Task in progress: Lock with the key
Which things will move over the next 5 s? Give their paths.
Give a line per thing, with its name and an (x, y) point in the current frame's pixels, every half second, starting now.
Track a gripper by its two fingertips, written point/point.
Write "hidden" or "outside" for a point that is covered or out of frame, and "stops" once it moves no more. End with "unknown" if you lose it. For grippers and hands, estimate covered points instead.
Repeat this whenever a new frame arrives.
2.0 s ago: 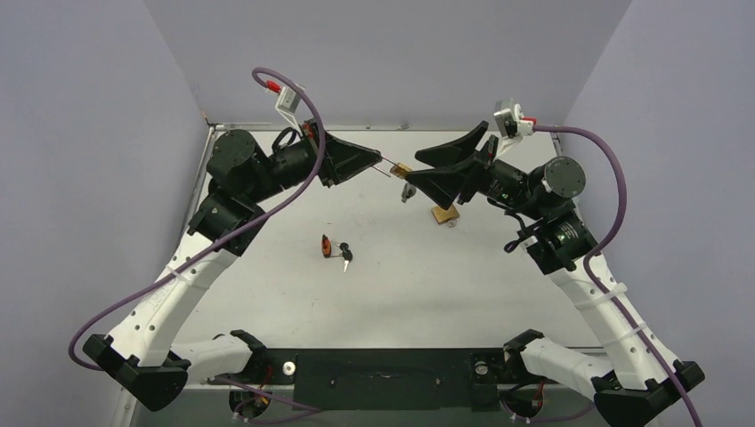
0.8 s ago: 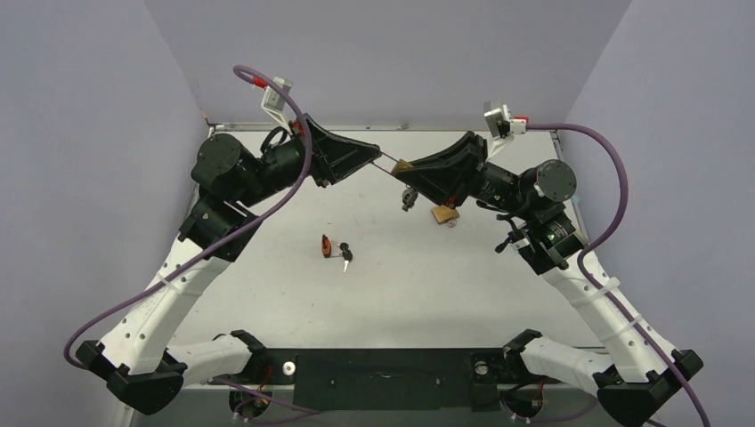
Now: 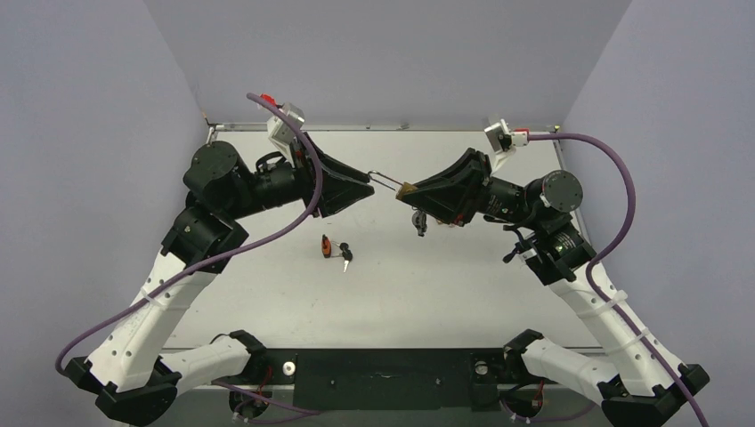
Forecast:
small brass padlock: (398, 188) (398, 197) (398, 205) (401, 206) (402, 206) (403, 203) (404, 196) (400, 189) (395, 197) stops
key with grey figure keychain: (420, 218) (420, 225) (419, 231) (418, 232) (419, 232) (421, 231) (423, 226) (413, 222) (405, 227) (407, 215) (406, 223)
robot's left gripper: (370, 178)/(374, 185) (376, 187)/(379, 196) (378, 195)/(379, 199) (379, 197)/(379, 197) (384, 198)/(384, 198) (388, 193)/(388, 193) (396, 188)/(396, 188) (385, 180)/(385, 180) (382, 184)/(382, 184) (376, 179)/(376, 179) (377, 179)/(377, 179)
robot's right gripper: (403, 195)/(403, 193) (404, 207)/(404, 206) (405, 210)/(405, 208) (407, 211)/(407, 209) (407, 212)/(407, 210) (405, 207)/(405, 205) (405, 203)/(405, 202) (401, 197)/(403, 192) (409, 204)/(416, 190) (411, 203)/(417, 193) (396, 208)/(401, 202)

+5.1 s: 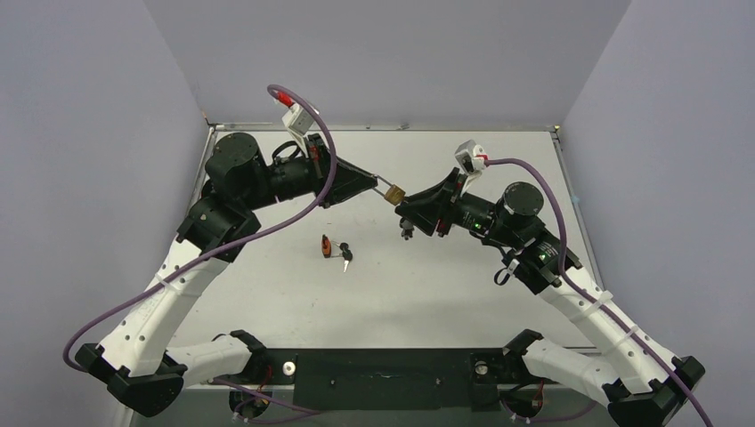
small brass padlock: (390, 192) (383, 182) (371, 163) (364, 206) (362, 221) stops
key with grey figure keychain: (406, 224) (405, 212) (401, 217) (396, 220) (391, 224) (387, 225) stops
robot's left gripper: (377, 179)/(377, 179) (369, 169)/(369, 169) (359, 152)/(359, 152) (361, 198)/(361, 198) (360, 213)/(360, 213) (358, 213)/(364, 213) (349, 196)/(364, 196) (340, 187)/(359, 187) (338, 187)/(358, 189) (340, 187)/(359, 189) (342, 180)/(362, 183)
robot's right gripper: (397, 207)/(400, 203) (401, 202)/(401, 202) (403, 210)/(403, 210) (396, 214)/(396, 214) (390, 215)/(390, 215) (386, 214)/(386, 214) (379, 213)/(394, 219) (434, 197)/(452, 205) (436, 207)/(459, 208) (435, 214)/(457, 212) (434, 215)/(455, 213)

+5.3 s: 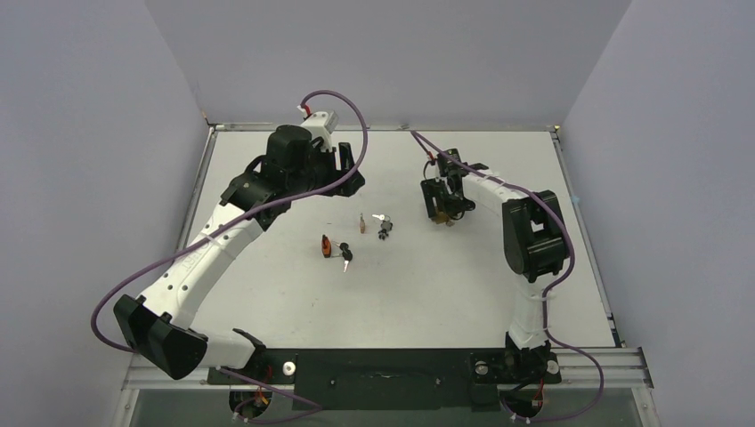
large brass padlock: (441, 212) (436, 210) (430, 208) (420, 239) (414, 250) (411, 252) (412, 257) (415, 261) (415, 257) (407, 249) (399, 239)
robot's left gripper: (343, 177)/(362, 180) (342, 178)/(362, 180) (342, 175)/(360, 176) (351, 161)/(365, 166) (352, 174)/(364, 177) (344, 194)/(357, 195) (344, 209)/(358, 211) (355, 239)/(368, 241) (367, 240)/(379, 244) (370, 189)/(376, 199) (383, 195)/(382, 208)
robot's right gripper: (432, 217)/(452, 214) (429, 218)/(447, 215) (427, 214)/(447, 211) (419, 190)/(419, 190) (418, 228)/(436, 226) (402, 260)/(424, 252) (402, 259)/(420, 251) (407, 273)/(425, 267) (405, 260)/(421, 257) (400, 256)/(411, 253) (398, 245)/(405, 241)

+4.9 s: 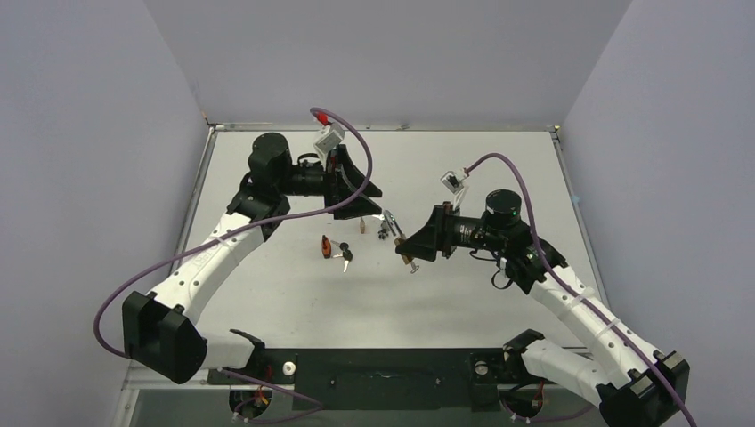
large brass padlock: (401, 243) (399, 239) (399, 237) (398, 236) (398, 235) (393, 203) (390, 155) (392, 143) stops
robot's left gripper: (382, 195)/(382, 207) (386, 196)/(383, 209) (387, 199)/(384, 210) (388, 205)/(387, 211) (389, 209)/(389, 209) (388, 191)/(388, 191) (378, 134)/(378, 134) (378, 122)/(378, 122) stops
robot's right gripper: (398, 247)/(406, 244) (396, 245)/(401, 241) (397, 243)/(401, 238) (398, 243)/(401, 237) (397, 244)/(404, 237) (402, 213)/(417, 203) (413, 164)/(429, 150) (402, 147)/(415, 127) (389, 146)/(395, 131) (388, 150)/(392, 137) (391, 150)/(392, 141)

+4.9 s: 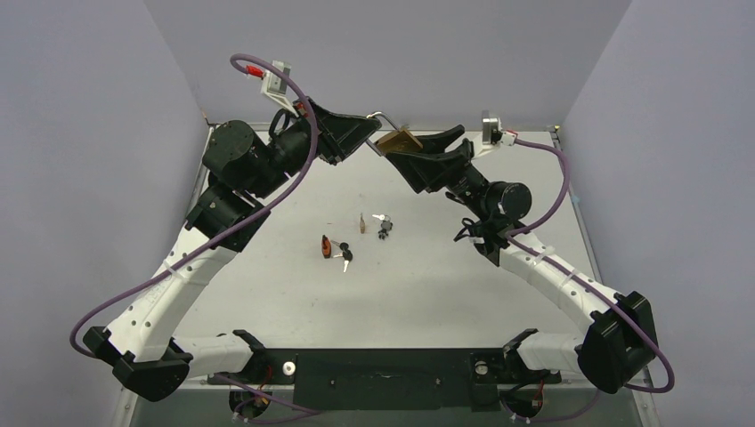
large brass padlock: (394, 138) (393, 139) (397, 147) (404, 183) (411, 213) (409, 228) (407, 230) (407, 231) (405, 231) (406, 225) (404, 214)
robot's left gripper: (378, 120)/(378, 120) (377, 119)/(378, 119) (375, 122)/(375, 122) (366, 159)/(373, 170) (367, 196)/(372, 209) (372, 211)/(374, 224) (373, 218)/(374, 228) (376, 224)/(376, 224) (376, 224)/(376, 224) (383, 217)/(383, 217) (384, 200)/(384, 200)
robot's right gripper: (390, 152)/(392, 141) (385, 150)/(385, 143) (392, 155)/(392, 153) (403, 191)/(403, 188) (415, 227)/(415, 224) (409, 236)/(409, 233) (408, 240)/(408, 237) (408, 240)/(408, 237) (405, 241)/(405, 238) (402, 235)/(402, 232) (398, 221)/(399, 219)

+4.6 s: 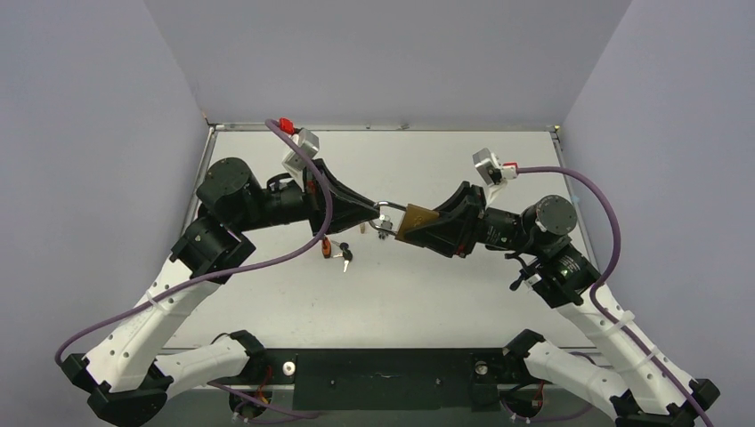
large brass padlock: (407, 223) (404, 210) (398, 210) (398, 203) (398, 195) (400, 188) (401, 181) (402, 173) (408, 162) (414, 155) (404, 164)
robot's left gripper: (385, 212)/(385, 212) (383, 199)/(383, 199) (379, 206)/(379, 207) (380, 200)/(380, 201) (380, 191)/(380, 191) (382, 181)/(382, 181) (384, 174)/(385, 175) (385, 170)/(386, 170) (393, 161)/(394, 161) (397, 152)/(398, 152) (387, 163)/(388, 164)
robot's right gripper: (402, 232)/(402, 229) (397, 219)/(398, 216) (391, 216)/(393, 214) (390, 211)/(392, 208) (389, 202)/(391, 200) (389, 195)/(391, 193) (388, 188)/(391, 187) (384, 182)/(386, 180) (386, 171)/(388, 169) (388, 160)/(390, 158) (378, 173)/(380, 170)

